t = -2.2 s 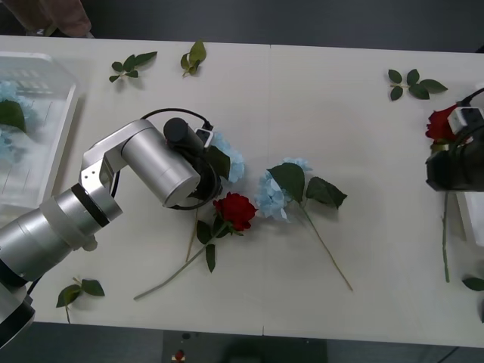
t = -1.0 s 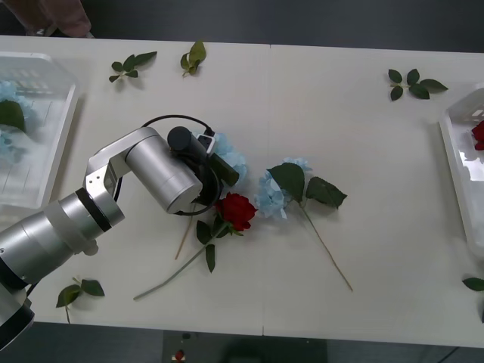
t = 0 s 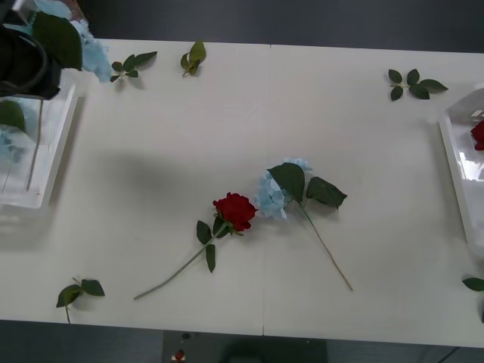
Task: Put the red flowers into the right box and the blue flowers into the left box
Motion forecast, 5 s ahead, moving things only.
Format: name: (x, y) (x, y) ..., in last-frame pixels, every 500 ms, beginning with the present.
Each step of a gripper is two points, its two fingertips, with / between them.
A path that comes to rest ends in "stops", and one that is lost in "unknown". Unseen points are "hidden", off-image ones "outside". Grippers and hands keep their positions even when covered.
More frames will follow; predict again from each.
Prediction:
blue hydrangea: (55, 64) (21, 90) (11, 106) (15, 117) (18, 133) (24, 138) stops
left gripper: (42, 83)/(48, 85) outside outside outside outside (21, 144)/(25, 148) (83, 152)/(88, 156) (135, 179)/(140, 182) (175, 207)/(182, 210) (189, 218)/(200, 225) (203, 230)/(217, 240)
right gripper: outside outside outside outside (442, 154)/(448, 151) (382, 185)/(389, 181) (343, 208)/(350, 203) (313, 227)/(325, 220) (310, 231)/(323, 225) (315, 229)/(325, 224) (320, 227)/(327, 223)

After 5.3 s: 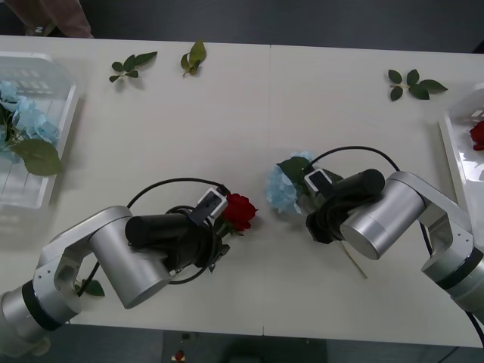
red rose: (214, 235) (214, 235) (219, 228) (227, 216) (240, 154) (278, 87) (324, 56) (361, 36) (366, 54) stops
blue hydrangea: (310, 196) (315, 185) (327, 176) (342, 167) stops
left gripper: (211, 237)/(228, 249) (207, 240)/(218, 249) (211, 237)/(219, 243) (222, 229)/(226, 233) (241, 169)/(246, 173) (281, 96)/(286, 100) (326, 49)/(333, 53) (365, 10)/(372, 15) (370, 9)/(378, 14) (366, 7)/(380, 13) (358, 3)/(380, 8)
right gripper: (324, 225)/(328, 223) (332, 213)/(337, 211) (341, 197)/(348, 195) (349, 178)/(360, 175) (349, 174)/(358, 170) (353, 160)/(364, 155) (350, 149)/(364, 136) (348, 138)/(364, 121) (352, 129)/(359, 120) (354, 126)/(357, 123) (355, 126)/(358, 123)

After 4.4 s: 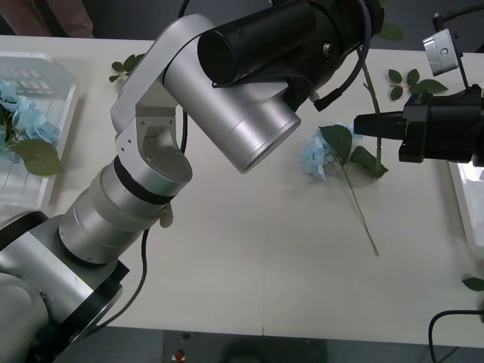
red rose: (365, 53) (365, 53) (401, 49) (439, 45) hidden hidden hidden hidden hidden hidden hidden
left gripper: (368, 8)/(380, 14) (360, 4)/(380, 9) (312, 13)/(331, 11) (243, 65)/(256, 62) (192, 116)/(204, 125) (169, 118)/(189, 148) (164, 128)/(185, 169) (166, 143)/(184, 191) stops
right gripper: (354, 126)/(357, 123) (355, 126)/(358, 123) (406, 132)/(409, 129) (454, 134)/(457, 131) outside outside outside outside outside (434, 153)/(442, 149) (389, 166)/(398, 162)

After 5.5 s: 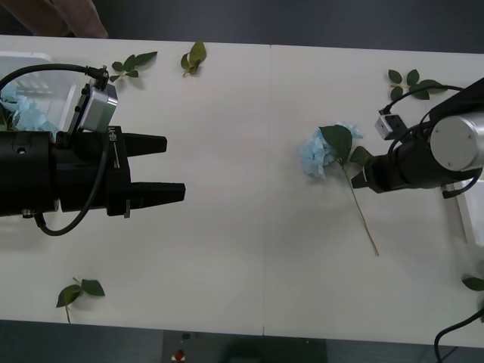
blue hydrangea: (342, 167) (342, 167) (342, 167) (342, 167) (343, 167) (350, 159) (352, 129) (347, 95) (344, 62) (330, 49) (307, 48)
left gripper: (167, 144)/(185, 192) (167, 144)/(185, 192) (167, 144)/(185, 192) (167, 144)/(185, 192) (167, 144)/(185, 192) (167, 144)/(185, 192) (167, 144)/(185, 192) (167, 144)/(185, 193) (168, 146)/(186, 194) (190, 143)/(209, 184) (226, 136)/(248, 166)
right gripper: (352, 183)/(364, 178) (335, 194)/(354, 189) (338, 200)/(359, 193) (340, 198)/(360, 193) (350, 196)/(361, 193) (363, 189)/(367, 187) (368, 163)/(372, 160) (358, 137)/(362, 134) (342, 107)/(346, 105) (321, 89)/(325, 87) (297, 80)/(301, 78)

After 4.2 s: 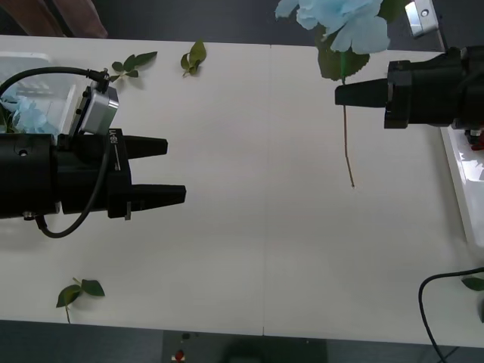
blue hydrangea: (343, 49) (321, 48) (298, 48) (280, 47) (280, 45) (246, 41) (163, 34) (79, 28) hidden hidden (6, 132)
left gripper: (168, 147)/(186, 194) (204, 140)/(225, 177) (241, 134)/(263, 159) (273, 130)/(295, 144) (286, 136)/(297, 142) (262, 132)/(266, 134) (182, 113)/(186, 115) (102, 94)/(106, 96) outside outside outside
right gripper: (335, 95)/(339, 93) (312, 86)/(315, 84) (288, 76)/(292, 74) (269, 68)/(273, 67) (268, 67)/(273, 69) (267, 65)/(273, 71) (265, 62)/(274, 73) (263, 60)/(275, 76) (280, 51)/(295, 68) (322, 87)/(341, 72) (376, 133)/(386, 88)

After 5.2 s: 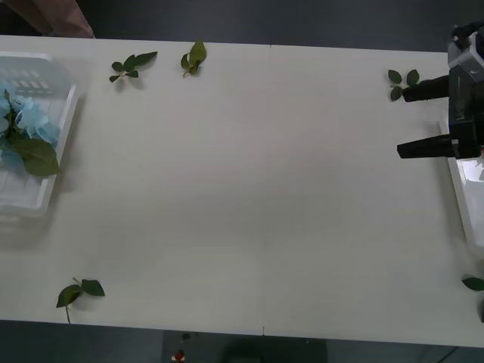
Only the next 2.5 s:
left gripper: outside outside outside (47, 119)/(63, 137) (98, 125)/(111, 155) (161, 133)/(170, 178)
right gripper: (398, 151)/(403, 95) (423, 152)/(426, 91) (433, 158)/(433, 100) stops

